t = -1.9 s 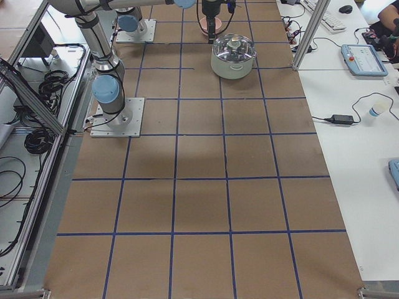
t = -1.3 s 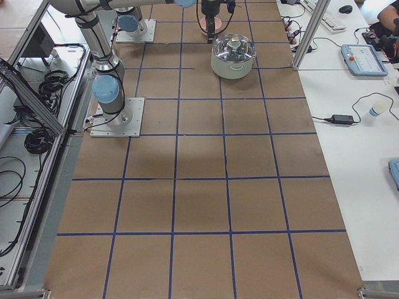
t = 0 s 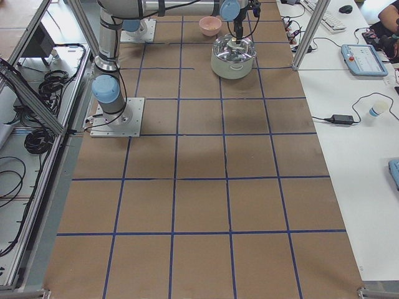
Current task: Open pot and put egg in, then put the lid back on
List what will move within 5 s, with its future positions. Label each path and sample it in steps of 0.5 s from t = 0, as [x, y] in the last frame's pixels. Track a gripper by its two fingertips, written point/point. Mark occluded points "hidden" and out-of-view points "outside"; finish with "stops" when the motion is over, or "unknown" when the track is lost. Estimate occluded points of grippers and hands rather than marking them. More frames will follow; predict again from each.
glass pot lid: [234, 48] [234, 48] [234, 48] [234, 47] [232, 43] [230, 40] [226, 38] [214, 45] [209, 46] [207, 47] [206, 47]
robot's left gripper: [211, 0]/[213, 8] [210, 9]/[215, 16] [210, 14]/[216, 22] [209, 18]/[217, 24] [209, 21]/[216, 27] [209, 22]/[217, 27] [209, 23]/[218, 28] [208, 25]/[217, 30] [207, 26]/[216, 31] stops
robot's right gripper: [236, 34]/[239, 45] [235, 36]/[236, 46] [236, 39]/[237, 48] [235, 40]/[236, 49] [236, 42]/[236, 48] [236, 34]/[237, 40] [227, 29]/[227, 35] [217, 35]/[217, 42] [213, 36]/[213, 43] [208, 37]/[208, 44] [207, 38]/[207, 45]

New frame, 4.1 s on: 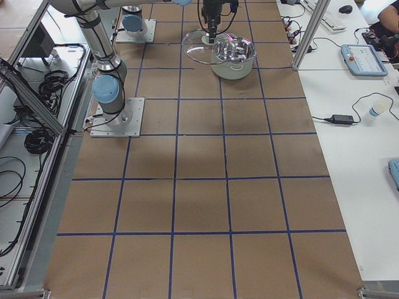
robot's left gripper: [207, 26]/[216, 31] [206, 27]/[215, 32] [205, 28]/[215, 32] [206, 28]/[215, 32] [208, 28]/[217, 33] [208, 29]/[217, 33] [209, 30]/[216, 34] [210, 31]/[215, 34] [211, 31]/[215, 33] [213, 28]/[218, 30] [219, 20]/[223, 22]

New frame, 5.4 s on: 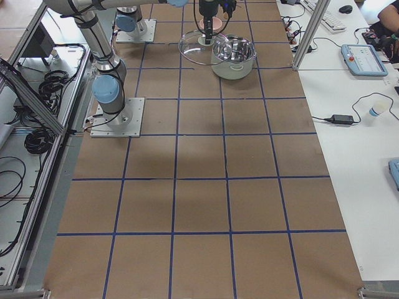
glass pot lid: [205, 47] [206, 47] [206, 47] [210, 47] [217, 46] [223, 46] [230, 49] [233, 48] [234, 46] [237, 44] [237, 44]
brown egg: hidden [231, 28] [235, 39] hidden hidden hidden hidden hidden hidden hidden hidden
robot's left gripper: [226, 17]/[230, 20] [231, 27]/[235, 30] [237, 39]/[240, 42] [241, 47]/[243, 50] [241, 52]/[244, 55] [242, 51]/[245, 55] [241, 40]/[245, 46] [233, 19]/[238, 25] outside outside outside
robot's right gripper: [207, 37]/[208, 44] [208, 37]/[208, 44] [208, 38]/[208, 44] [208, 37]/[208, 44] [212, 36]/[213, 42] [225, 37]/[227, 43] [231, 42]/[233, 48] [234, 42]/[235, 48] [235, 38]/[237, 44] stops

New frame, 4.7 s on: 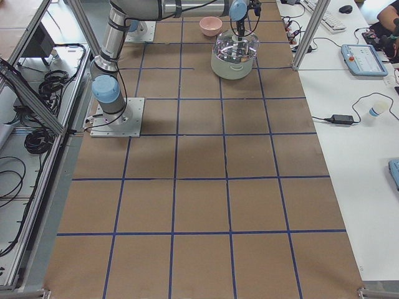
robot's right gripper: [239, 36]/[240, 42] [237, 39]/[238, 45] [237, 40]/[238, 46] [237, 41]/[238, 46] [235, 42]/[237, 47] [235, 42]/[236, 47] [235, 42]/[236, 47] [235, 42]/[236, 48] [235, 35]/[237, 44] [226, 23]/[227, 33] [214, 29]/[213, 40]

